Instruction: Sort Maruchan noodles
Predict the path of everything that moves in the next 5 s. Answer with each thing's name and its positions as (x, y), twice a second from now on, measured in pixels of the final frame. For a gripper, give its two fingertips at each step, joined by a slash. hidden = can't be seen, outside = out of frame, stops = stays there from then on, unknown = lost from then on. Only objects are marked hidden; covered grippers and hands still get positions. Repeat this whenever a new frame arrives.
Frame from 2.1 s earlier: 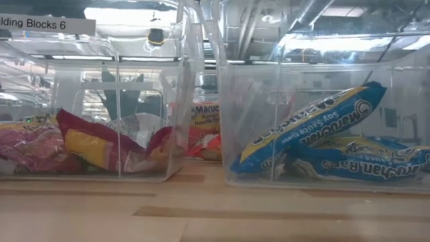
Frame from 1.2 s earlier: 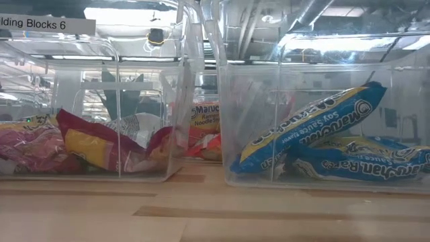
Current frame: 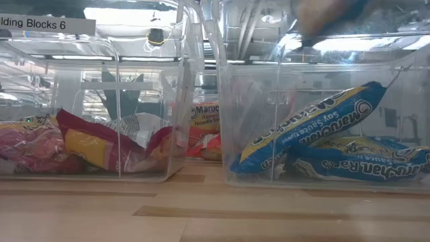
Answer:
blue soy sauce ramen packet: (336, 0) (340, 62) (344, 93) stops
blue soy sauce ramen packet: (310, 127) (316, 130) (320, 132) stops
robot's right gripper: outside outside/(325, 2) outside/(288, 16) (295, 47)/(297, 51) (286, 6)/(285, 26) (277, 6)/(275, 26) (283, 5)/(278, 30) outside/(281, 26) (288, 7)/(281, 33) (286, 18)/(281, 41) (286, 17)/(281, 41)

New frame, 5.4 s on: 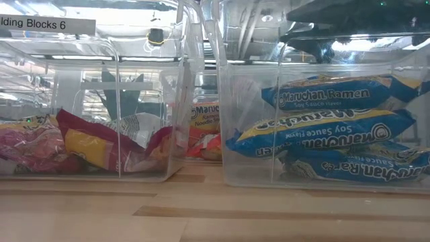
orange-red ramen packet: hidden hidden hidden (241, 3) (228, 38) (218, 52) (214, 77) (210, 97) stops
robot's left gripper: outside outside outside outside (215, 33)/(215, 33) (204, 46)/(204, 46) (206, 46)/(207, 43) (205, 48)/(207, 42) (204, 52)/(205, 46) (196, 43)/(196, 36) outside
robot's right gripper: (286, 17)/(281, 41) (286, 17)/(281, 41) (286, 17)/(281, 41) (287, 23)/(282, 46) (287, 25)/(282, 48) (287, 25)/(282, 48) (287, 25)/(282, 49) (287, 26)/(282, 49) (287, 27)/(283, 51) (287, 29)/(283, 52) (287, 32)/(283, 54)

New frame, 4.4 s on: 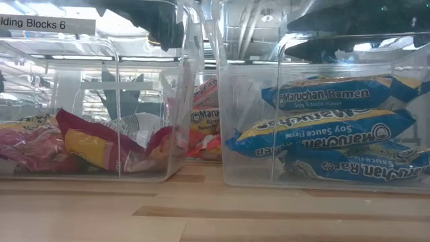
robot's left gripper: (199, 47)/(200, 41) (163, 1)/outside outside outside outside outside outside outside outside outside outside
robot's right gripper: (287, 28)/(283, 51) (287, 31)/(283, 54) (287, 32)/(283, 55) (287, 33)/(284, 55) (286, 34)/(283, 57) (286, 35)/(283, 57) (286, 38)/(284, 60) stops

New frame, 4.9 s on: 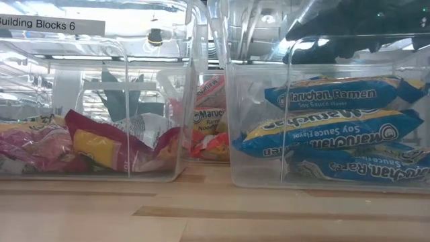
blue soy sauce ramen packet: (329, 132) (329, 132) (329, 132) (329, 132) (329, 132) (329, 132) (329, 132) (329, 132) (329, 132) (329, 132) (347, 133)
clear bin labelled Building Blocks 6: (91, 91) (91, 91) (90, 90) (89, 83) (74, 62) (74, 60) (78, 78) (81, 91) (81, 91) (81, 91) (95, 90)
clear plastic bin: (336, 94) (336, 94) (336, 94) (336, 94) (336, 94) (336, 94) (336, 94) (336, 94) (336, 94) (336, 94) (349, 94)
robot's right gripper: (286, 39)/(283, 60) (284, 41)/(282, 62) (284, 46)/(283, 66) (284, 45)/(283, 65) (284, 46)/(283, 65) (284, 46)/(283, 66) (284, 46)/(283, 66) (284, 46)/(283, 66) (284, 47)/(283, 67) stops

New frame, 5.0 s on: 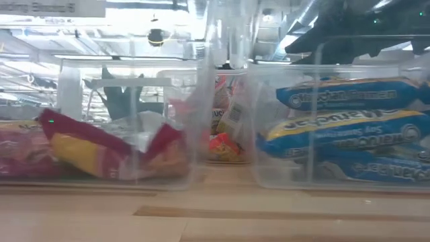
blue soy sauce ramen packet: (355, 94) (355, 94) (355, 94) (355, 94) (355, 94) (355, 94) (355, 94) (355, 94) (365, 95) stops
blue soy sauce ramen packet: (347, 133) (349, 133) (349, 133) (349, 133) (349, 133) (349, 133) (349, 133) (349, 133) (363, 134) stops
clear bin labelled Building Blocks 6: (95, 90) (99, 90) (99, 90) (99, 90) (97, 82) (92, 86) (87, 91) (87, 91) (111, 91) stops
clear plastic bin: (349, 94) (351, 94) (351, 94) (351, 94) (351, 94) (351, 94) (351, 94) (351, 94) (359, 94) stops

